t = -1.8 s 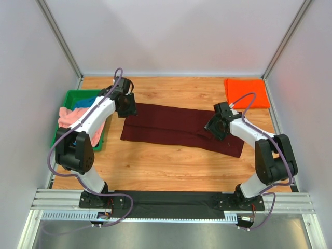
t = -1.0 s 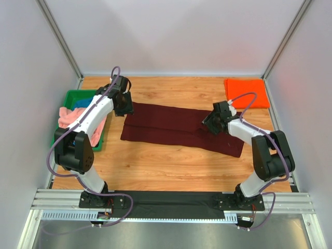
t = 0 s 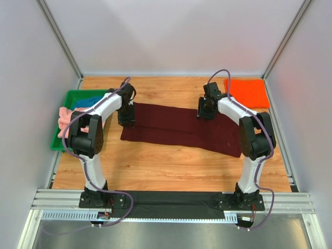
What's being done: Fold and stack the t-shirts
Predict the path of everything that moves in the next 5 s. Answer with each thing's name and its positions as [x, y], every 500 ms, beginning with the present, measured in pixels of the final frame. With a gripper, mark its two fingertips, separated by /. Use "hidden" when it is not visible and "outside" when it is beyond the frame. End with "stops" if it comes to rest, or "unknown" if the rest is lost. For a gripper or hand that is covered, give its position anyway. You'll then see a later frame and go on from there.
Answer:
robot's right gripper: [198, 118]/[204, 119] [197, 121]/[202, 121] [195, 122]/[200, 122] [197, 123]/[199, 123] [199, 123]/[199, 123] [199, 124]/[199, 124] [195, 122]/[197, 122] [195, 121]/[198, 122] [197, 121]/[197, 121] [197, 118]/[197, 118] [198, 117]/[198, 117]

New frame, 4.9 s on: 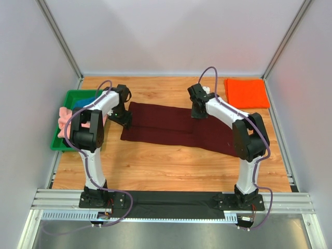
robot's left gripper: [128, 129]/[129, 127] [128, 130]/[129, 127] [128, 129]/[128, 129] [128, 130]/[128, 130] [127, 129]/[127, 129] [126, 124]/[126, 124] [125, 123]/[125, 123] [122, 118]/[123, 118] [129, 125]/[129, 124] [127, 130]/[128, 130] [126, 130]/[127, 130]
robot's right gripper: [198, 118]/[198, 118] [198, 117]/[198, 117] [197, 117]/[197, 117] [200, 115]/[200, 115] [202, 114]/[202, 114] [202, 113]/[202, 113] [200, 113]/[200, 113] [198, 113]/[200, 113] [205, 109]/[211, 110] [220, 112]/[225, 113] [222, 117]/[226, 117]

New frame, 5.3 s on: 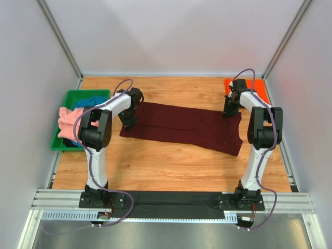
robot's left gripper: [126, 130]/[127, 130] [126, 131]/[127, 130] [125, 131]/[126, 130] [127, 125]/[128, 124] [128, 132]/[129, 131] [121, 131]/[122, 131] [136, 131]/[136, 131] [134, 138]/[134, 138] [130, 138]/[130, 138] [137, 121]/[139, 121] [137, 119]/[139, 119]
robot's right gripper: [224, 117]/[225, 117] [226, 116]/[226, 116] [230, 116]/[230, 116] [228, 116]/[231, 118] [223, 146]/[225, 148] [228, 146]/[232, 148] [227, 148]/[231, 150] [230, 152]/[233, 154] [233, 152]/[236, 154] [229, 127]/[235, 133] [226, 121]/[231, 126]

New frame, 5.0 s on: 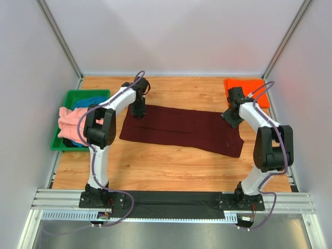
maroon t-shirt: [184, 129] [179, 131] [175, 128] [169, 124] [166, 122] [166, 122] [166, 121] [167, 121] [169, 120] [171, 118] [168, 122]
robot's left gripper: [138, 118]/[140, 118] [128, 129]/[128, 128] [121, 131]/[121, 131] [132, 122]/[133, 121] [146, 138]/[147, 138] [144, 140]/[145, 140] [144, 143]/[144, 143] [146, 144]/[147, 144] [134, 137]/[141, 138] [126, 142]/[133, 143] [127, 145]/[130, 146]
robot's right gripper: [226, 121]/[231, 126] [223, 122]/[229, 126] [214, 109]/[221, 112] [202, 93]/[207, 96] [201, 82]/[209, 86] [212, 105]/[221, 110] [222, 107]/[228, 112] [220, 100]/[220, 100] [218, 83]/[219, 83] [217, 89]/[223, 95] [213, 109]/[220, 115]

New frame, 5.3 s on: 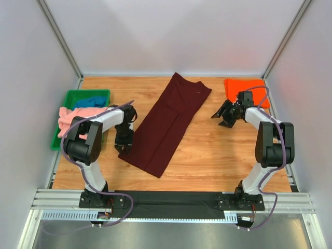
maroon t-shirt: [166, 125] [166, 125] [166, 126] [166, 126] [169, 126] [173, 127] stops
robot's left gripper: [122, 154]/[127, 154] [155, 147]/[160, 149] [162, 160]/[165, 161] [163, 161]/[167, 162] [172, 163]/[176, 165] [178, 150]/[184, 152] [126, 146]/[134, 144] [128, 149]/[136, 148] [129, 157]/[137, 156] [131, 162]/[137, 161] [127, 161]/[133, 160]
robot's right gripper: [212, 117]/[219, 123] [211, 96]/[216, 102] [208, 90]/[212, 95] [209, 89]/[210, 90] [208, 86]/[209, 86] [210, 82]/[215, 88] [206, 112]/[213, 118] [189, 144]/[199, 148] [187, 153]/[198, 157] [185, 174]/[195, 177] [178, 175]/[187, 178]

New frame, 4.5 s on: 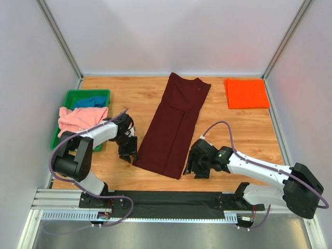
maroon t-shirt: [173, 127] [173, 127] [173, 127] [175, 128] [180, 133] [181, 134] [182, 135] [183, 137] [183, 130] [183, 124] [182, 118]
robot's left gripper: [131, 162]/[137, 161] [126, 160]/[133, 159] [130, 154]/[137, 153] [134, 160]/[142, 159] [142, 174]/[150, 173] [148, 178]/[155, 177] [153, 180]/[153, 180] [153, 183]/[153, 183] [157, 166]/[157, 166] [161, 133]/[161, 133] [161, 118]/[161, 118]
robot's right gripper: [184, 174]/[194, 177] [178, 175]/[187, 178] [176, 178]/[182, 180] [185, 179]/[185, 179] [199, 186]/[199, 186] [202, 188]/[202, 188] [204, 188]/[204, 188] [208, 187]/[208, 187] [207, 172]/[207, 172] [205, 138]/[205, 138] [204, 121]/[204, 121]

